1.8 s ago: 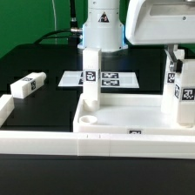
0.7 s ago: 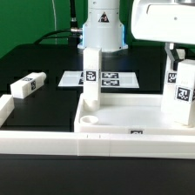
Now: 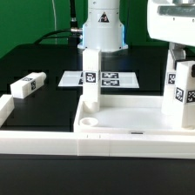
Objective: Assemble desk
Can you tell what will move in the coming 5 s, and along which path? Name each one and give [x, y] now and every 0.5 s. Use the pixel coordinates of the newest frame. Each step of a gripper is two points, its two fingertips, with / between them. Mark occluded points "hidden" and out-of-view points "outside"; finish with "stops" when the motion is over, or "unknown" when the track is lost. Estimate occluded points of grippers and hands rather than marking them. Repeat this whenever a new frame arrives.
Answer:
gripper: [183, 71]/outside [177, 69]/outside [172, 71]/outside [169, 75]/outside [177, 75]/outside [180, 75]/outside [180, 75]/outside [182, 75]/outside [183, 75]/[193, 79] [173, 73]/outside [174, 73]/outside

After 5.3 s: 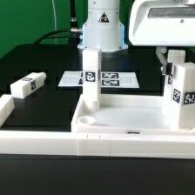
gripper: [173, 74]/outside [170, 75]/outside [177, 76]/outside [180, 75]/outside [180, 75]/outside [180, 74]/outside [176, 73]/outside [171, 75]/outside [170, 77]/outside [171, 78]/outside [176, 78]/outside

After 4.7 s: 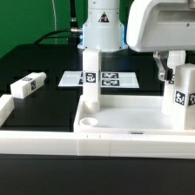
gripper: [170, 79]/outside [180, 78]/outside [178, 78]/outside [180, 77]/outside [182, 76]/outside [176, 75]/outside [171, 76]/outside [166, 79]/outside [165, 80]/outside [172, 81]/outside [175, 80]/[193, 80]

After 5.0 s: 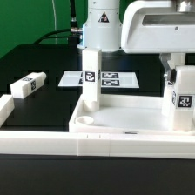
white desk top: [133, 117] [131, 116] [125, 113] [124, 112] stops
white desk leg: [183, 98] [179, 98] [163, 98] [159, 98] [157, 98] stops
white desk leg: [92, 75] [93, 74] [98, 68] [99, 67] stops
gripper: [175, 80]/[193, 80] [174, 80]/[193, 81] [159, 79]/[177, 82] [148, 77]/[178, 84] [132, 44]/[169, 46] [93, 44]/[128, 46] [60, 45]/[92, 47] [43, 51]/[72, 54] [15, 70]/[43, 75] [16, 73]/[43, 78] [9, 76]/[35, 78]

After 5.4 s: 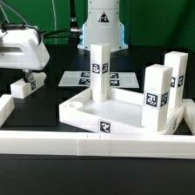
white desk leg: [28, 85] [28, 85] [28, 85] [28, 85] [28, 85] [28, 84] [29, 79] [31, 72] [32, 64] [26, 71] [30, 67]
gripper: [1, 79]/[26, 81] [2, 79]/[27, 80] [5, 76]/[29, 78] [7, 81]/[31, 83] [7, 86]/[31, 88] [14, 87]/[25, 89] [16, 77]/[27, 78] [19, 69]/[31, 70] [17, 65]/[30, 66] [12, 64]/[25, 66] [24, 49]/[39, 51]

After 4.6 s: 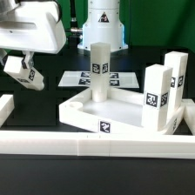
white desk leg: [24, 73] [32, 66] [34, 68] [44, 66] [55, 64] [65, 64] [70, 70] [72, 71] [74, 72] [74, 72] [73, 76]
gripper: [11, 65]/[25, 66] [19, 51]/[34, 53] [26, 45]/[41, 46] [45, 40]/[60, 41] [64, 40]/[80, 40] [58, 39]/[73, 40] [64, 47]/[79, 48] [65, 48]/[81, 50] [67, 48]/[83, 50] [68, 48]/[83, 50] [67, 53]/[82, 55]

